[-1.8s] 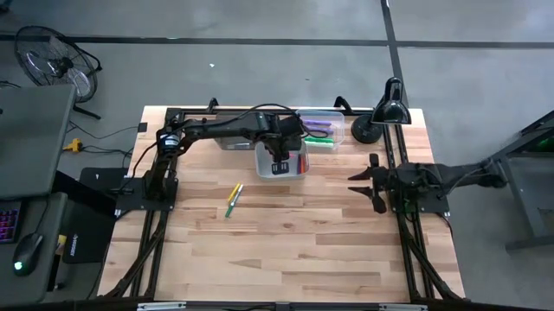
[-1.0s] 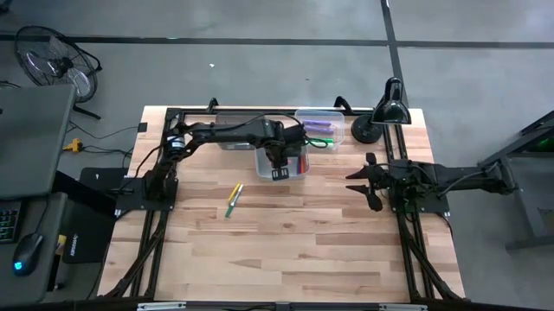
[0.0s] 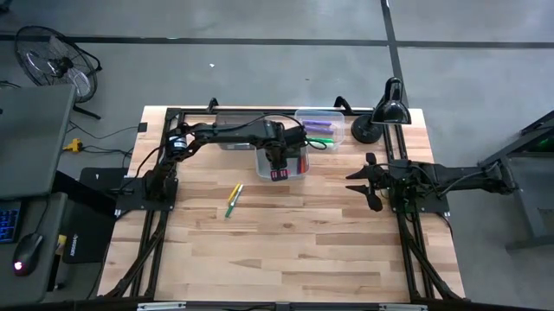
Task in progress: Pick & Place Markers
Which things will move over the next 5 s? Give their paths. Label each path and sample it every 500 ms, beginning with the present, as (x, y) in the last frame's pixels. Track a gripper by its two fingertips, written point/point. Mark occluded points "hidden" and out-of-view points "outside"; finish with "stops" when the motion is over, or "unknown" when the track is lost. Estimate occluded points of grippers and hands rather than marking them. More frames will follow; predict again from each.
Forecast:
robot's left gripper: (280, 161)/(281, 165) (267, 155)/(268, 159) (254, 167)/(254, 172) (233, 187)/(236, 191) (231, 192)/(235, 194) (228, 192)/(234, 197) (228, 190)/(234, 195) (228, 189)/(234, 193) (228, 192)/(234, 197) stops

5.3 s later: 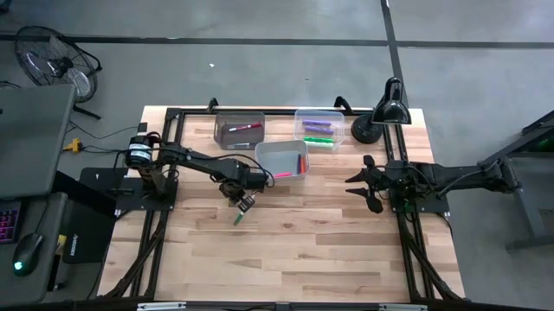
yellow marker: (235, 197) hidden hidden hidden hidden (277, 148) (278, 153) (279, 158) (280, 162) stops
robot's left gripper: (232, 193)/(234, 195) (229, 192)/(231, 194) (237, 182)/(239, 184) (258, 158)/(260, 161) (267, 148)/(268, 151) (270, 147)/(271, 149) (273, 155)/(273, 158) (274, 161)/(274, 164) (274, 163)/(274, 166) stops

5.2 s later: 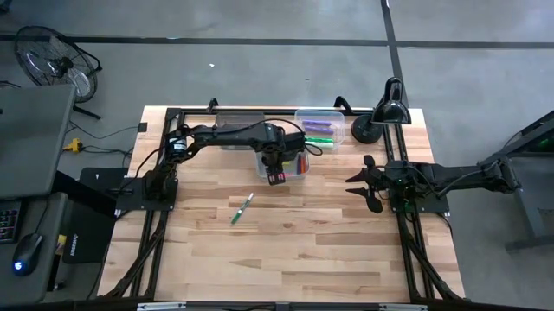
robot's left gripper: (273, 163)/(274, 170) (275, 160)/(277, 167) (271, 154)/(273, 162) (246, 164)/(250, 171) (241, 182)/(247, 186) (241, 195)/(251, 201) (238, 204)/(248, 210) (237, 202)/(247, 209) (234, 204)/(244, 211) (237, 207)/(246, 213) (239, 209)/(245, 213)

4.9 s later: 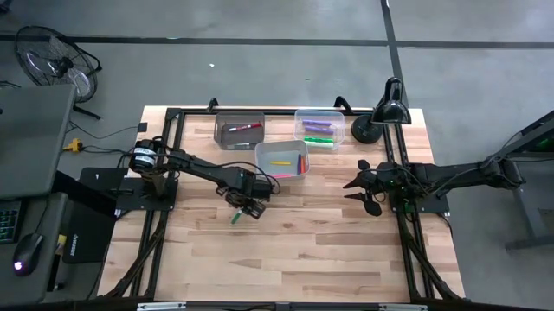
gray marker with green cap: (242, 208) (242, 208) (243, 208) (243, 208) (241, 202) (241, 194) (235, 182) (237, 152) (237, 129) stops
robot's left gripper: (239, 209)/(245, 213) (240, 210)/(245, 213) (240, 210)/(245, 213) (242, 209)/(244, 210) (242, 201)/(243, 203) (251, 192)/(252, 194) (243, 178)/(244, 180) (239, 150)/(240, 151) (239, 124)/(240, 125) (240, 123)/(241, 124) (238, 129)/(239, 131)

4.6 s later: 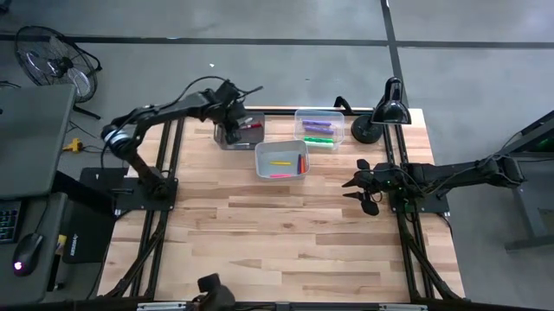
gray marker with green cap: (238, 128) (240, 131) (243, 139) stops
robot's left gripper: (239, 125)/(239, 127) (239, 129)/(239, 131) (242, 131)/(242, 135) (249, 129)/(250, 135) (257, 153)/(258, 159) (247, 167)/(247, 173) (238, 171)/(238, 178) (226, 174)/(226, 181) (220, 178)/(219, 185) stops
robot's right gripper: (343, 195)/(342, 188) (343, 195)/(343, 187) (343, 194)/(343, 187) (343, 195)/(343, 188) (348, 190)/(348, 182) (354, 184)/(353, 176) (350, 181)/(350, 173) (351, 179)/(350, 171) (348, 180)/(348, 173) stops

